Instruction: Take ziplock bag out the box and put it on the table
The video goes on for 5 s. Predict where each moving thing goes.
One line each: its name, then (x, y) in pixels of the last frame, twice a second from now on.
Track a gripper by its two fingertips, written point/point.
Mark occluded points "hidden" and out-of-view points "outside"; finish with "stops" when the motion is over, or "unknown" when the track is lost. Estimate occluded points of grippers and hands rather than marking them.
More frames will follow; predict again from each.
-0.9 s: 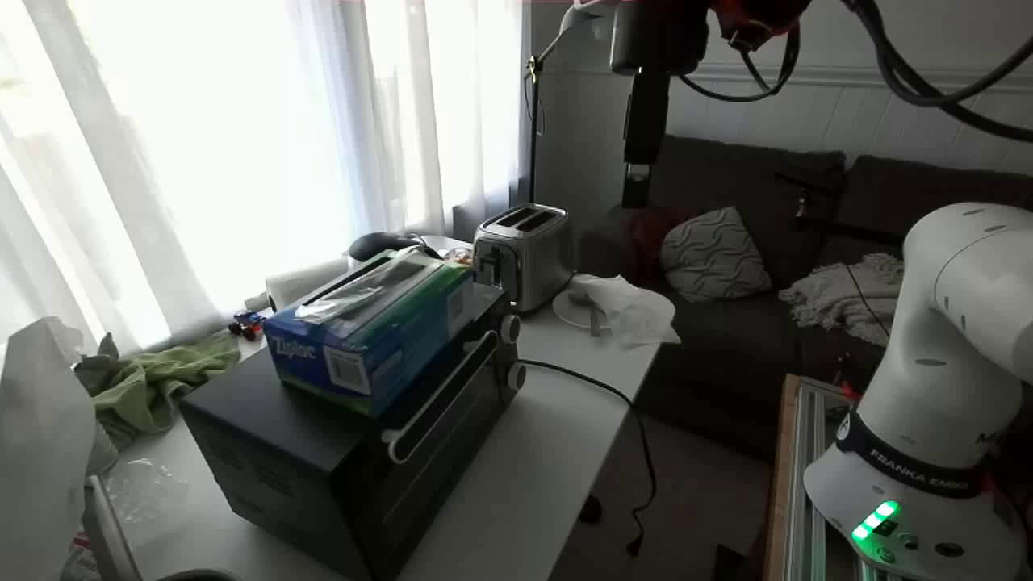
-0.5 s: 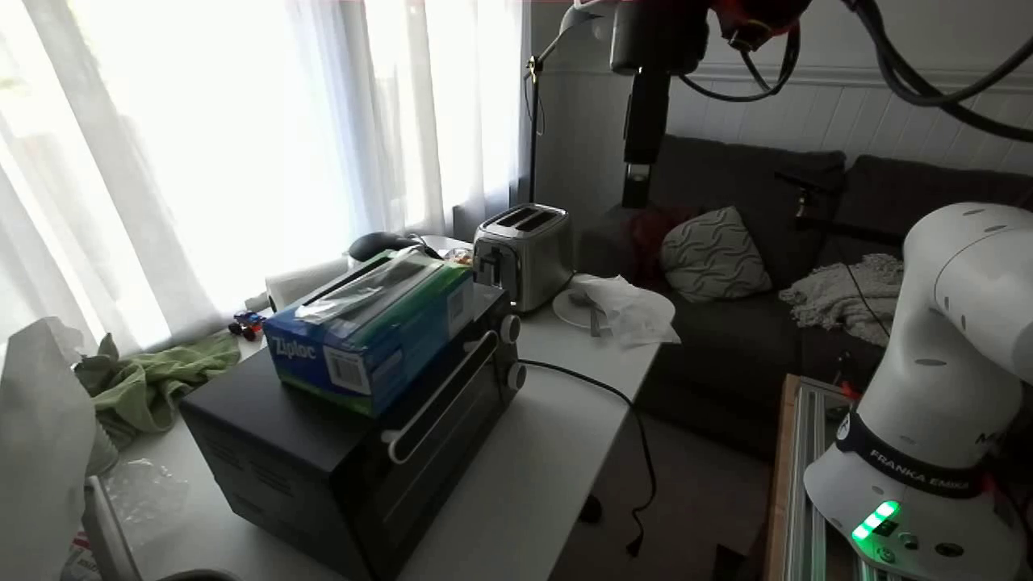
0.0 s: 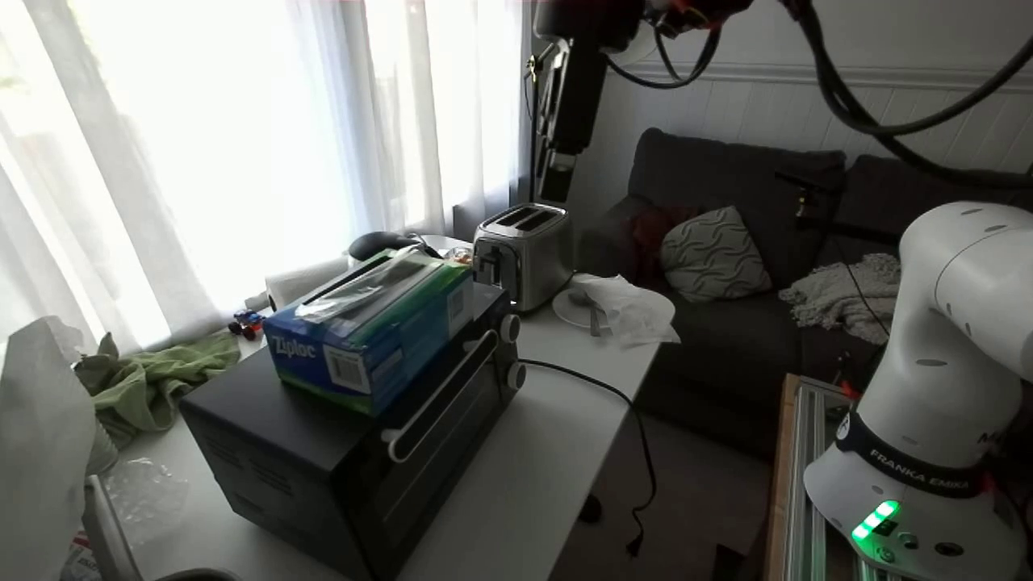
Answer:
clear ziplock bag with green seal: (362, 294) (362, 294) (362, 294) (362, 294) (362, 294) (362, 299) (362, 300) (362, 289) (365, 244) (420, 206) (485, 202)
black robot gripper: (554, 199)/(544, 168) (469, 221)/(450, 187) (410, 244)/(377, 205) (395, 273)/(342, 227) (402, 315)/(341, 273) (383, 317)/(353, 293) (370, 307)/(363, 303) (367, 288)/(361, 285) (379, 205)/(373, 203) (424, 167)/(419, 166) (477, 167)/(472, 166)

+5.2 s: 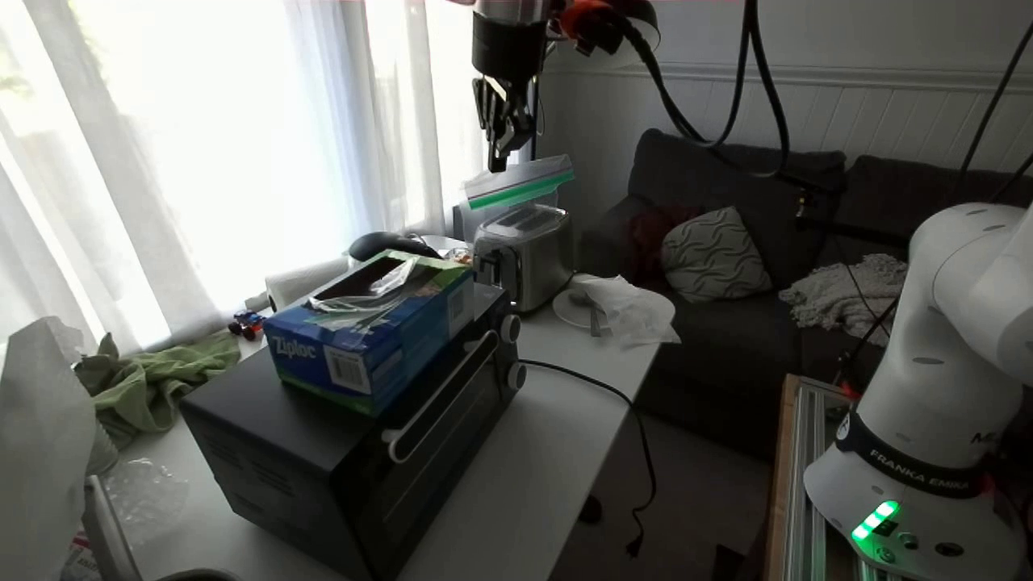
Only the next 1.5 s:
clear ziplock bag with green seal: (512, 203) (540, 279) (557, 338) (558, 372)
black robot gripper: (499, 171)/(494, 169) (529, 198)/(524, 187) (550, 207)/(546, 187) (558, 189)/(554, 163)

